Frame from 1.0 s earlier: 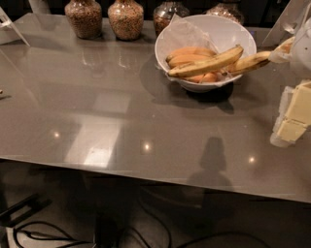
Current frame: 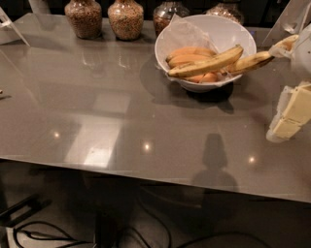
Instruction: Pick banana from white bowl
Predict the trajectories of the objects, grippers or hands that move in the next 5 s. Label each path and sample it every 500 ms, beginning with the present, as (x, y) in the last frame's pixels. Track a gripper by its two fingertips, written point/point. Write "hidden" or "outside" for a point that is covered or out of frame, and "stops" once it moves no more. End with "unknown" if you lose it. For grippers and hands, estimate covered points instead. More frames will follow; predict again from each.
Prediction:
robot gripper: (273, 139)/(270, 52) (250, 113)/(250, 27) (233, 89)/(229, 2) (228, 81)/(224, 3) (224, 73)/(219, 5) (220, 66)/(215, 22) (219, 68)/(212, 33) (220, 72)/(212, 38) (221, 74)/(213, 43) (220, 76)/(213, 46) (220, 74)/(213, 46)

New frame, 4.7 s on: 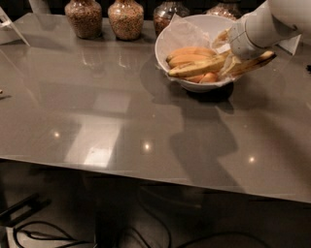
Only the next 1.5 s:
long yellow banana: (207, 65) (206, 63) (205, 60) (205, 59)
dark-tipped yellow banana: (248, 63) (244, 65) (241, 66) (238, 66)
robot gripper: (220, 77)/(213, 46) (220, 72)/(214, 46) (221, 68)/(215, 46) (221, 64)/(215, 46)

